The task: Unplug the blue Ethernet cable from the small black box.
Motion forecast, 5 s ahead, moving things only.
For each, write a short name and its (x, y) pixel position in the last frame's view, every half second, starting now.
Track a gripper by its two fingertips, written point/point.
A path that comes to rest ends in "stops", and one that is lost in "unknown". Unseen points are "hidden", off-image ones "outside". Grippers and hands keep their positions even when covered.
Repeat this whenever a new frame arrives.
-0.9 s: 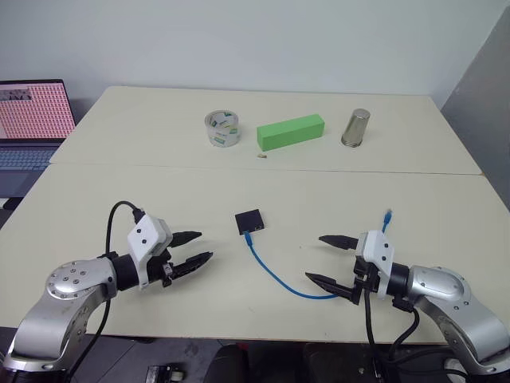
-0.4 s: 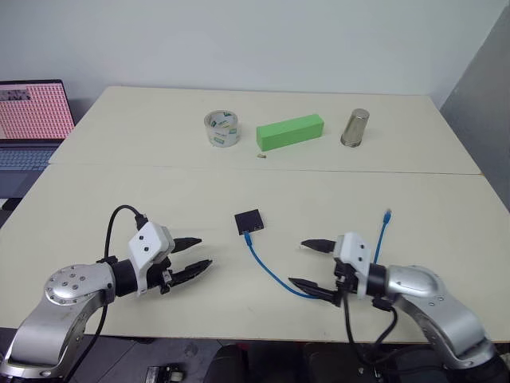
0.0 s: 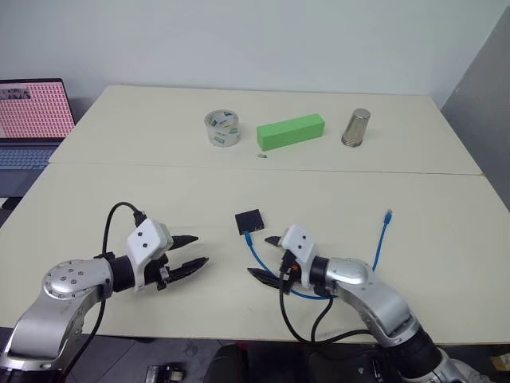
small black box: (249, 222) (247, 221) (251, 220) (249, 227) (247, 228) (248, 228) (253, 236) (257, 239) (259, 240) (258, 241) (251, 240)
blue Ethernet cable: (323, 267) (321, 267) (336, 259) (350, 246) (354, 243) (355, 242) (360, 247) (364, 249) (365, 250) (368, 251) (384, 251)
left gripper: (199, 238)/(210, 259) (201, 230)/(212, 251) (201, 228)/(212, 246) (226, 224)/(233, 238) (241, 227)/(245, 237) (248, 230)/(249, 237) (253, 238)/(254, 245) (255, 240)/(257, 248) (257, 241)/(259, 249) (256, 242)/(257, 250) (249, 241)/(250, 248)
right gripper: (264, 239)/(247, 268) (254, 233)/(242, 251) (267, 230)/(262, 237) (272, 229)/(272, 235) (271, 227)/(271, 233) (272, 227)/(273, 234) (281, 224)/(281, 249) (279, 233)/(277, 256) (276, 238)/(274, 252) (282, 243)/(280, 250) (308, 236)/(305, 243)

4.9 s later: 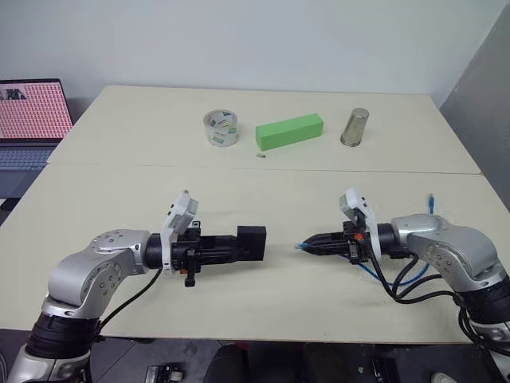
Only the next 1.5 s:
small black box: (251, 243) (249, 229) (222, 195) (203, 182)
blue Ethernet cable: (382, 252) (392, 245) (395, 242) (395, 242)
left gripper: (249, 243)/(250, 251) (248, 229)/(250, 237) (220, 196)/(226, 201) (197, 181)/(213, 187)
right gripper: (302, 243)/(301, 248) (330, 211)/(320, 223) (312, 194)/(301, 215) (292, 192)/(283, 218)

